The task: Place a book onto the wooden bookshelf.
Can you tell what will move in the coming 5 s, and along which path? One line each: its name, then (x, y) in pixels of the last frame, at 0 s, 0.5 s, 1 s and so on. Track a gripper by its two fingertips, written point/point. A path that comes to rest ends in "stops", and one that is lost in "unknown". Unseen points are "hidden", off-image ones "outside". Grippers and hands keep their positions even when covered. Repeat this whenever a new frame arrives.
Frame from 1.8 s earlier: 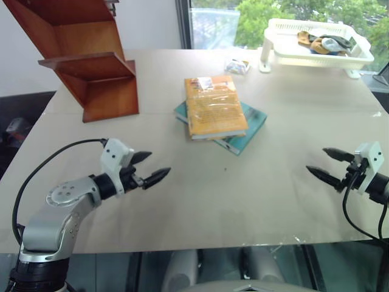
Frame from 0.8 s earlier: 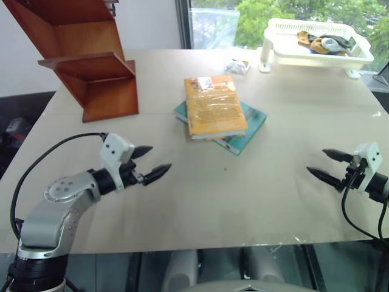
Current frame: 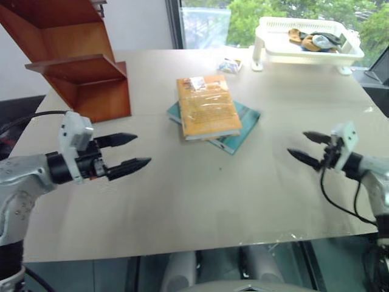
orange book: (208, 107) (206, 107) (195, 108) (183, 114) (174, 120) (172, 120) (172, 120) (169, 134) (168, 142) (170, 141) (174, 140)
teal book: (214, 116) (212, 116) (202, 118) (192, 124) (184, 130) (181, 131) (182, 131) (180, 145) (179, 154) (181, 153) (184, 152)
left gripper: (138, 136)/(152, 159) (89, 127)/(106, 148) (81, 129)/(101, 151) (81, 130)/(101, 152) (84, 129)/(104, 152) (87, 129)/(107, 151) (90, 131)/(109, 153) (91, 134)/(110, 155) (91, 135)/(110, 157) (105, 136)/(120, 154) (134, 134)/(138, 143)
right gripper: (302, 133)/(286, 149) (266, 100)/(250, 111) (246, 110)/(231, 122) (234, 124)/(223, 141) (231, 132)/(224, 153) (233, 120)/(225, 138) (220, 125)/(210, 144) (214, 138)/(211, 160) (225, 147)/(228, 172) (252, 142)/(252, 167) (291, 141)/(286, 169)

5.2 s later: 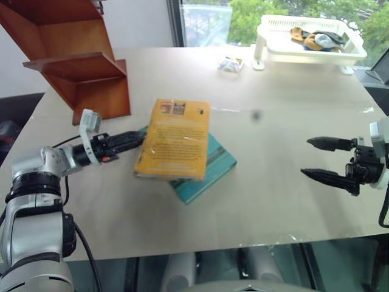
orange book: (176, 140) (185, 141) (188, 140) (184, 141) (190, 141) (193, 144) (194, 158) (194, 169) (192, 169) (192, 166) (194, 166)
teal book: (185, 151) (187, 151) (188, 151) (185, 156) (189, 153) (191, 151) stops
left gripper: (146, 133)/(145, 139) (151, 147)/(153, 155) (162, 162)/(159, 173) (163, 175)/(160, 179) (169, 171)/(167, 179) (173, 174)/(169, 183) (169, 193)/(166, 200) (165, 209)/(162, 214) (162, 208)/(159, 215) (159, 198)/(157, 206) (163, 182)/(161, 190)
right gripper: (306, 141)/(300, 170) (309, 139)/(302, 167) (309, 138)/(301, 167) (309, 141)/(301, 170) (307, 141)/(299, 170) (306, 142)/(298, 171) (308, 146)/(301, 175) (311, 150)/(310, 182) (318, 151)/(327, 191) (320, 151)/(328, 190) (321, 154)/(326, 192)

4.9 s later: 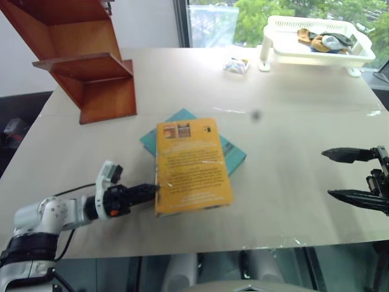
orange book: (192, 167) (202, 162) (204, 163) (195, 153) (188, 154) (186, 158) (186, 159) (185, 160) (185, 160) (184, 159) (181, 157)
left gripper: (160, 187)/(159, 195) (173, 164)/(169, 169) (176, 182)/(172, 186) (179, 179)/(175, 184) (181, 182)/(178, 190) (181, 192)/(177, 201) (168, 182)/(164, 191) (158, 165)/(156, 175) (160, 155)/(157, 168) (161, 151)/(158, 163) (158, 151)/(155, 160)
right gripper: (321, 153)/(327, 192) (320, 155)/(324, 192) (321, 155)/(323, 192) (320, 155)/(323, 192) (318, 155)/(322, 192) (315, 155)/(319, 192) (314, 158)/(318, 194) (316, 155)/(321, 192) (316, 151)/(322, 189) (316, 148)/(321, 186) (314, 147)/(319, 184)

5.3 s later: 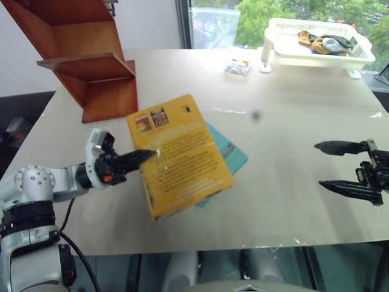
orange book: (179, 156) (198, 168) (203, 171) (210, 139) (208, 67) (182, 22) (140, 15) (94, 30) (78, 39) (80, 41) (81, 43)
teal book: (196, 155) (208, 159) (210, 161) (210, 161) (209, 161) (209, 162) (209, 162) (207, 162) stops
left gripper: (157, 151)/(154, 158) (174, 162)/(170, 172) (173, 163)/(170, 173) (179, 139)/(175, 145) (179, 71)/(176, 76) (162, 18)/(158, 22) (128, 3)/(125, 13) (89, 14)/(86, 32) (75, 25)/(72, 44) (73, 22)/(70, 46) (70, 19)/(67, 49)
right gripper: (314, 146)/(318, 182) (312, 146)/(317, 181) (313, 148)/(318, 184) (318, 141)/(322, 176) (337, 111)/(345, 142) (352, 79)/(366, 107) (345, 76)/(358, 103) (339, 78)/(352, 106) (332, 82)/(344, 110) (332, 81)/(341, 110) (331, 79)/(339, 109)

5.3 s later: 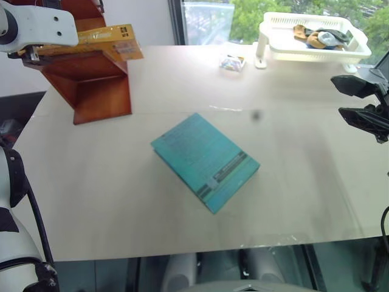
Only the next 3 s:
orange book: (83, 44) (83, 44) (84, 44) (83, 44) (85, 45) (91, 44) (83, 44)
left gripper: (68, 17)/(66, 50) (61, 11)/(64, 41) (51, 4)/(61, 30) outside (191, 44)/(216, 47) (152, 38)/(177, 38) (143, 38)/(169, 36)
right gripper: (331, 78)/(338, 109) (332, 79)/(340, 109) (333, 79)/(342, 110) (334, 77)/(343, 109) (339, 77)/(348, 109) (341, 82)/(347, 114) (342, 82)/(348, 114)

